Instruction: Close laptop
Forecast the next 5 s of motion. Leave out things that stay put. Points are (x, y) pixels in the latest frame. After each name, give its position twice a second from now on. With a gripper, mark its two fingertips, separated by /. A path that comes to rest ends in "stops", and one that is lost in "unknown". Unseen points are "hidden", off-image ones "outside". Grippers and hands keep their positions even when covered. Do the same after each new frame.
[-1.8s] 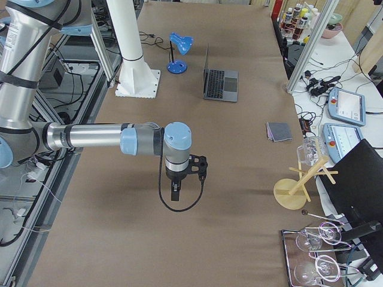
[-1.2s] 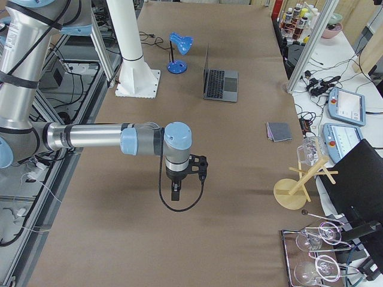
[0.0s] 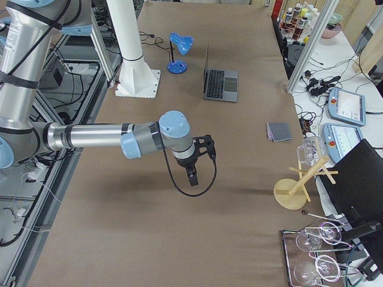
left gripper: (194, 185)/(194, 184) (194, 183)/(194, 181) (199, 171)/(199, 169) (205, 157)/(205, 156) (200, 140)/(200, 138) (190, 121)/(190, 119) (181, 103)/(181, 102) (177, 93)/(177, 92) (178, 84)/(179, 83) (181, 76)/(182, 75) (187, 76)/(188, 75)
right gripper: outside outside outside outside outside outside (212, 26)/(212, 25) (206, 37)/(206, 36) (202, 44)/(202, 43) (200, 50)/(200, 48) (204, 49)/(204, 48)

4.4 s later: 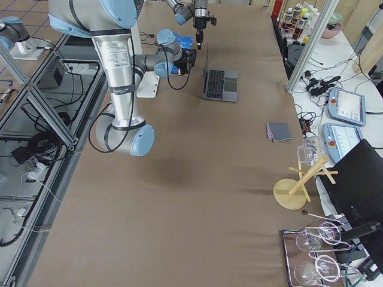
left gripper: (181, 76)/(181, 75) (186, 76)/(187, 75) (192, 76)/(193, 74) (198, 75)/(198, 74) (208, 80)/(209, 79) (218, 85)/(219, 84) (225, 92)/(225, 91) (226, 92)/(227, 91) (222, 115)/(222, 113) (217, 137)/(217, 136) (209, 162)/(209, 161)
right gripper: (199, 50)/(199, 48) (203, 49)/(203, 48) (207, 49)/(207, 48) (211, 48)/(211, 47) (219, 53)/(219, 52) (228, 59)/(228, 57) (233, 65)/(233, 63) (231, 58)/(231, 57) outside outside outside

